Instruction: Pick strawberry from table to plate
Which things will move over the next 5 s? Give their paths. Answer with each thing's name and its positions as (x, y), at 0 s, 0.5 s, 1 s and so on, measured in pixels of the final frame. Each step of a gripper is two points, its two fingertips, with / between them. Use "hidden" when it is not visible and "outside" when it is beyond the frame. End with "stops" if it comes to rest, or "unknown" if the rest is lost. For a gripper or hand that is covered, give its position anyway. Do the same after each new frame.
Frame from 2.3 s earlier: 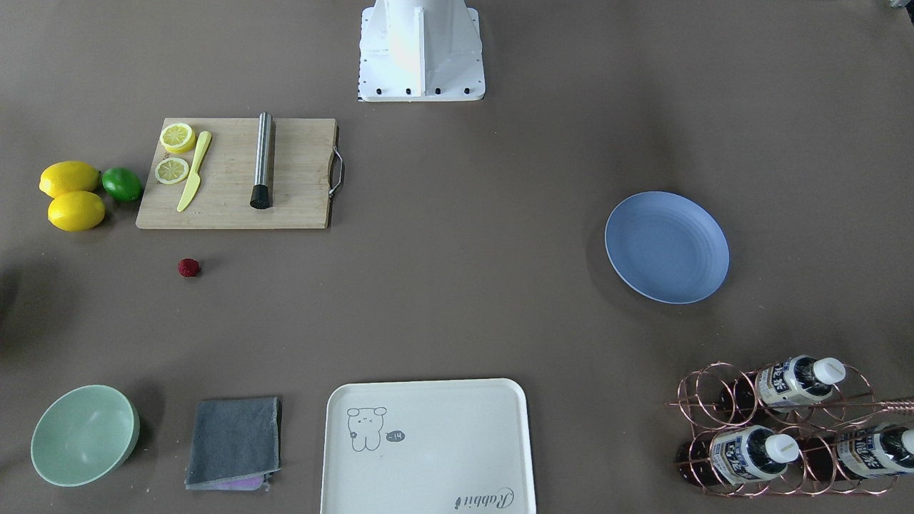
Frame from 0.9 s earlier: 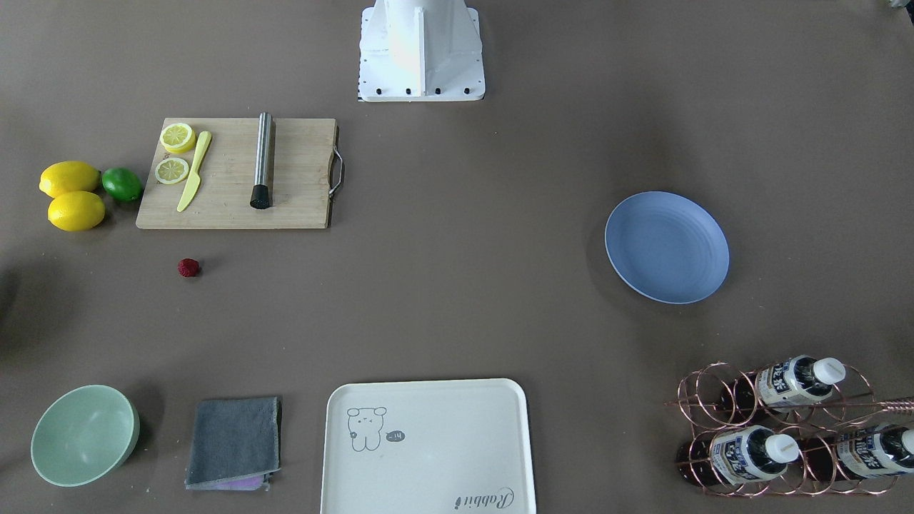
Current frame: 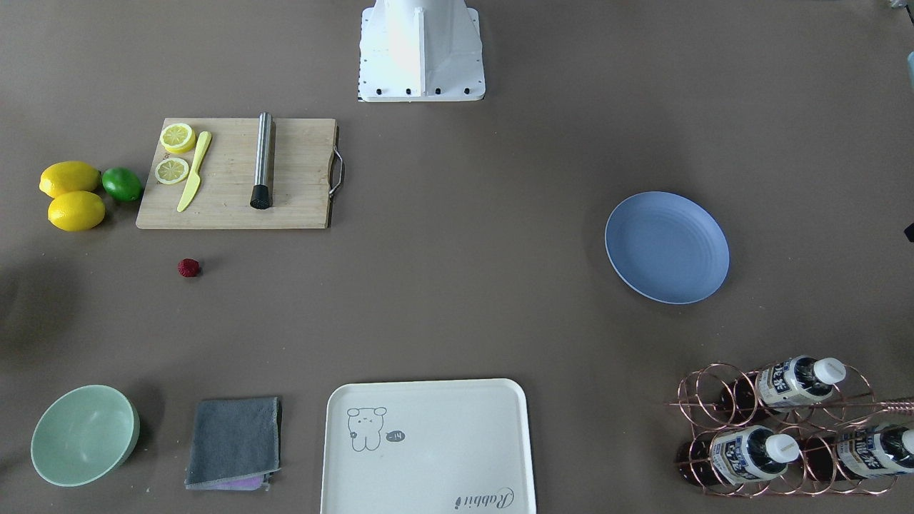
blue plate: (667, 247) (667, 247) (667, 247) (667, 247) (662, 249) (632, 257) (571, 261) (473, 257) (437, 258) stops
robot's left gripper: outside/(909, 236) (850, 259)/(799, 253) (765, 271)/(723, 266) (739, 271)/(703, 266) (721, 272)/(706, 270) (692, 262)/(690, 262) (617, 265)/(616, 265) (515, 260)/(513, 260) (488, 262)/(486, 262) (490, 264)/(488, 264) (583, 270)/(543, 266)
robot's right gripper: outside (3, 268)/outside (57, 276)/outside (59, 279)/outside (59, 281)/outside (59, 280)/outside (59, 280)/outside (58, 279)/outside (58, 279)/outside (59, 279)/outside (100, 280)/(36, 287)

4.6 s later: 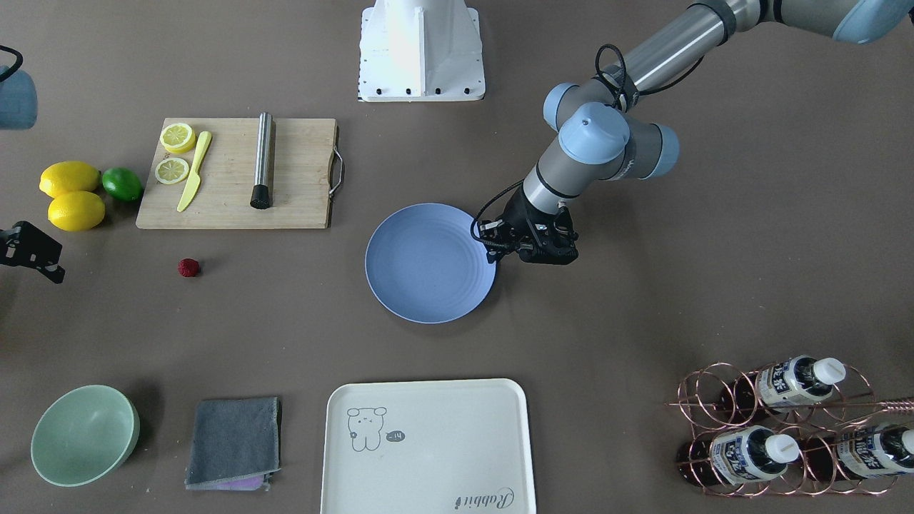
red strawberry: (188, 267) (188, 267) (188, 267) (188, 267) (188, 267) (188, 267) (229, 260) (275, 251) (356, 241) (422, 238) (429, 250)
robot's left gripper: (496, 265)/(488, 264) (618, 269)/(573, 264) (808, 261)/(760, 253) outside outside outside outside outside stops
robot's right gripper: (61, 279)/outside (122, 281)/(59, 287) (197, 273)/(140, 276) (216, 268)/(161, 270) (214, 266)/(165, 267) (205, 268)/(179, 268) (207, 267)/(188, 268) (269, 258)/(250, 258) (382, 235)/(364, 234) (444, 240)/(426, 239) (447, 252)/(429, 251)

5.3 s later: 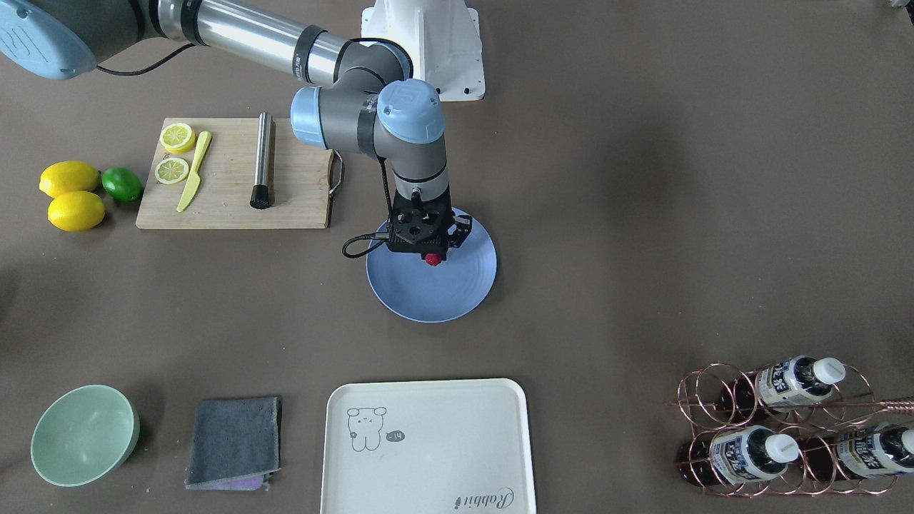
robot's right gripper: (444, 259)/(427, 258) (440, 263)/(422, 262) (440, 261)/(423, 260) (453, 262)/(408, 262) (391, 292)/(332, 291) (133, 285)/(53, 290) outside outside outside stops

